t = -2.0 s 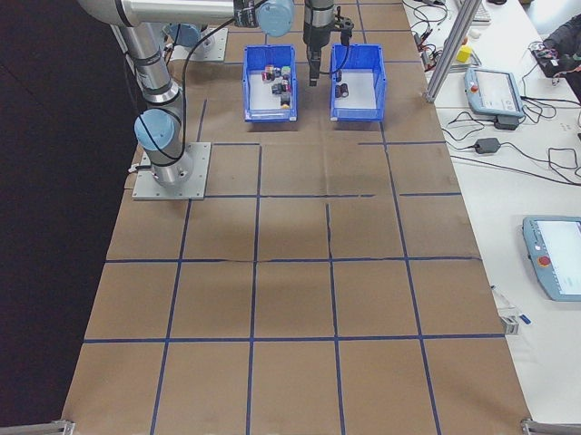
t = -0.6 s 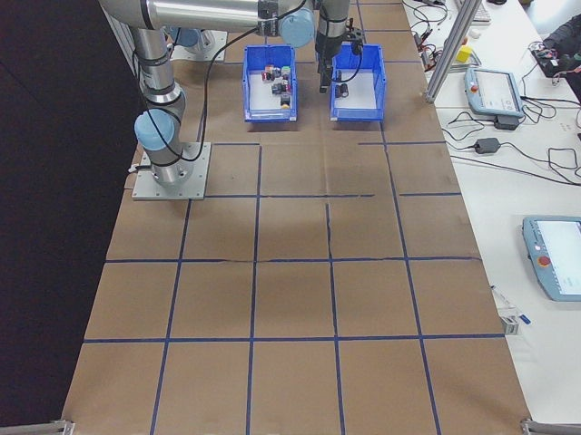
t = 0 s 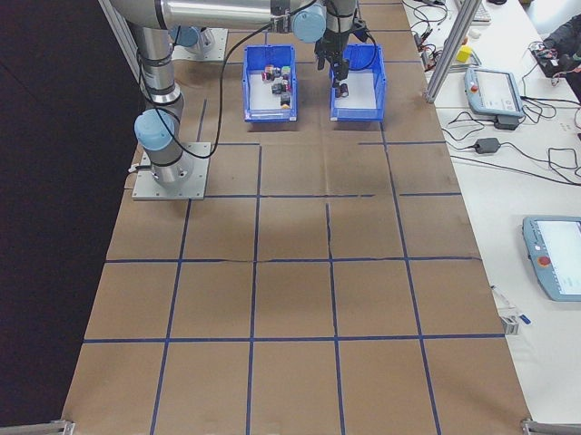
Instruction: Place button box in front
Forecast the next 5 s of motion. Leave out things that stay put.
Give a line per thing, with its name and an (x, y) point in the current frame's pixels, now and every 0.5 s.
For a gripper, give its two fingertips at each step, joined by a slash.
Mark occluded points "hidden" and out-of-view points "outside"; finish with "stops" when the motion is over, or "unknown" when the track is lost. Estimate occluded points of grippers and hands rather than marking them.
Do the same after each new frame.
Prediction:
blue bin with colored buttons: (270, 83) (270, 83) (270, 83) (270, 83) (270, 83) (270, 83) (270, 83) (270, 83) (273, 83) (281, 83) (311, 81)
blue bin with black parts: (358, 82) (358, 82) (358, 82) (358, 82) (358, 82) (358, 82) (360, 82) (367, 78) (375, 100) (381, 124) (369, 136)
right gripper: (339, 83)/(320, 69) (351, 71)/(327, 60) (358, 61)/(331, 55) (354, 61)/(328, 58) (350, 60)/(324, 61) (345, 67)/(327, 68) (342, 70)/(331, 71) (344, 66)/(338, 66) (351, 86)/(346, 86) (356, 109)/(351, 109) (343, 120)/(338, 120)
left gripper: outside outside outside outside (238, 51)/(262, 50) (234, 58)/(259, 57) (232, 64)/(256, 63) (235, 67)/(255, 67) (242, 67)/(255, 67) (253, 66)/(258, 66) (283, 63)/(288, 63)

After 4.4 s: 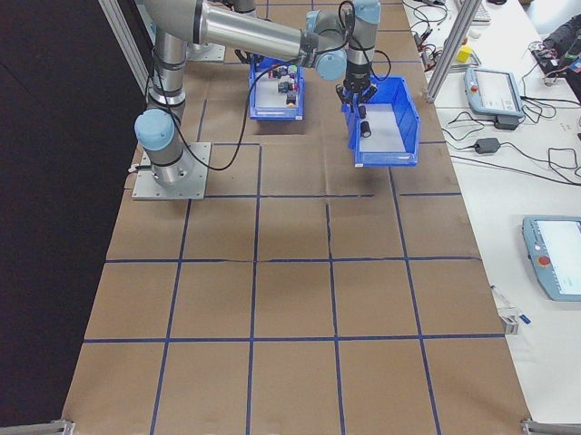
blue bin with colored buttons: (277, 83) (307, 81) (337, 79) (351, 83) (359, 90) stops
blue bin with black parts: (383, 122) (371, 134) (359, 146) (354, 151) (350, 154) (334, 149) (317, 144) (302, 137) (297, 122) (293, 106) (290, 96)
right gripper: (358, 107)/(353, 107) (345, 118)/(340, 118) (331, 130)/(327, 130) (326, 135)/(322, 135) (324, 137)/(320, 137) (308, 131)/(303, 131) (292, 126)/(287, 126) (277, 120)/(273, 120) (273, 106)/(268, 106) (268, 93)/(264, 93) (266, 83)/(260, 83)
left gripper: (249, 66)/(254, 66) (279, 64)/(284, 64) (308, 61)/(314, 61) (322, 66)/(327, 66) (329, 73)/(334, 73) outside outside outside outside outside outside

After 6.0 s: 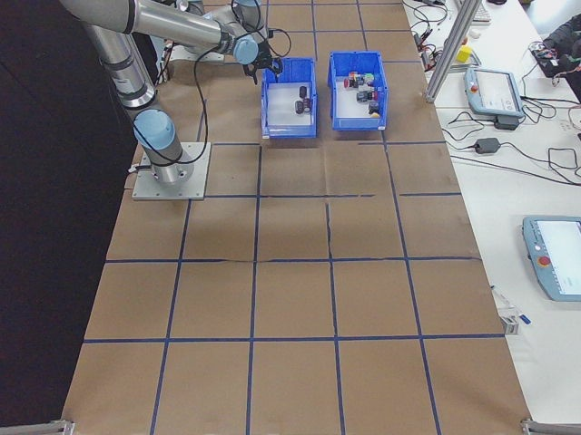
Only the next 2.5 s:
right gripper: (276, 81)/(255, 83) (292, 83)/(270, 82) (308, 86)/(284, 81) (316, 86)/(301, 77) (323, 86)/(319, 73) (328, 86)/(329, 71)

